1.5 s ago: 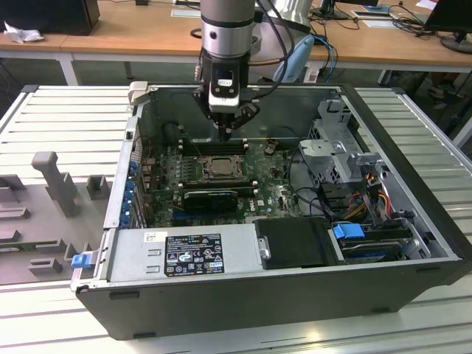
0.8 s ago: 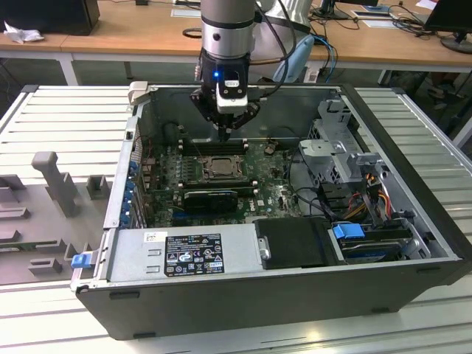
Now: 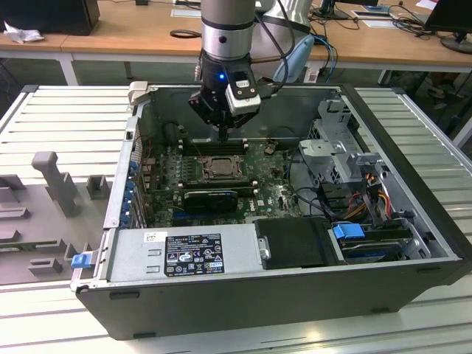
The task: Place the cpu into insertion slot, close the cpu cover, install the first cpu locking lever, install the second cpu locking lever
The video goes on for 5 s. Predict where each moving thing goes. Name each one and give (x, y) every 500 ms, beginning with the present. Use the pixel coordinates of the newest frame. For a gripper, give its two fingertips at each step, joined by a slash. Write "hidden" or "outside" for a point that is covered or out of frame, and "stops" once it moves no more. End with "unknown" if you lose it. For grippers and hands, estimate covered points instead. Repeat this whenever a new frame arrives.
gripper: (223, 142)/(223, 142) (222, 142)/(222, 142) (217, 143)/(216, 143) (211, 144)/(210, 144) (207, 144)/(206, 144) (194, 145)/(194, 145) (184, 146)/(184, 146) (183, 142)/(183, 142) (185, 141)/(185, 141) stops

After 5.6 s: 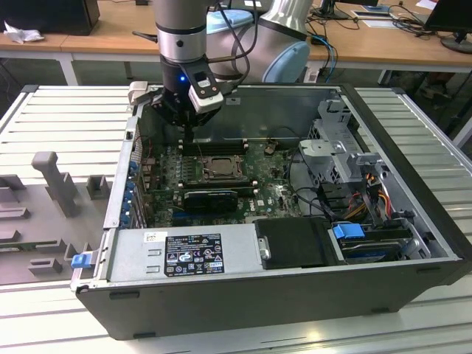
first metal CPU locking lever: (200, 149) (200, 149) (200, 149) (200, 149) (201, 149) (205, 149) (210, 150) (215, 150) stops
gripper: (190, 141)/(190, 141) (190, 141)/(190, 141) (191, 141)/(190, 141) (191, 141)/(191, 141) (191, 141)/(191, 141) (197, 142)/(197, 142) (207, 141)/(207, 141) (211, 143)/(211, 143) (218, 145)/(218, 145) (221, 146)/(221, 146) (224, 146)/(224, 146)

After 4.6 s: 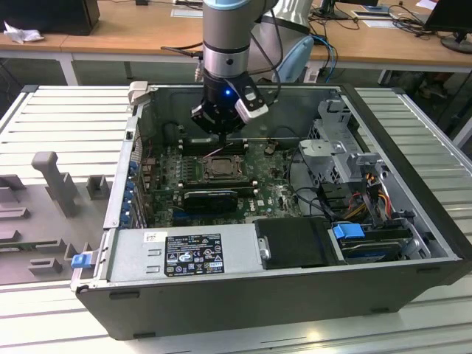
gripper: (222, 146)/(222, 146) (224, 146)/(224, 146) (226, 148)/(226, 148) (226, 150)/(226, 150) (227, 153)/(226, 153) (227, 154)/(226, 154) (227, 154)/(227, 154) (227, 155)/(227, 155) (227, 154)/(227, 154) stops

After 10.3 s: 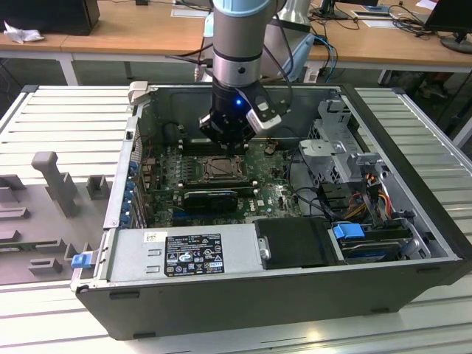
gripper: (230, 157)/(230, 157) (230, 157)/(230, 157) (231, 154)/(230, 154) (232, 161)/(231, 161) (230, 167)/(230, 167) (227, 171)/(227, 171) (220, 173)/(220, 173) (219, 177)/(219, 177) (214, 178)/(214, 178) (209, 179)/(209, 179) (206, 180)/(206, 180)

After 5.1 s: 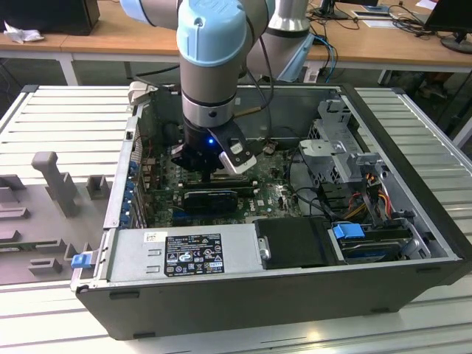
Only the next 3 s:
gripper: (205, 180)/(205, 180) (204, 181)/(204, 181) (203, 180)/(203, 180) (202, 180)/(202, 180) (202, 178)/(201, 178) (202, 169)/(201, 169) (202, 163)/(201, 163)

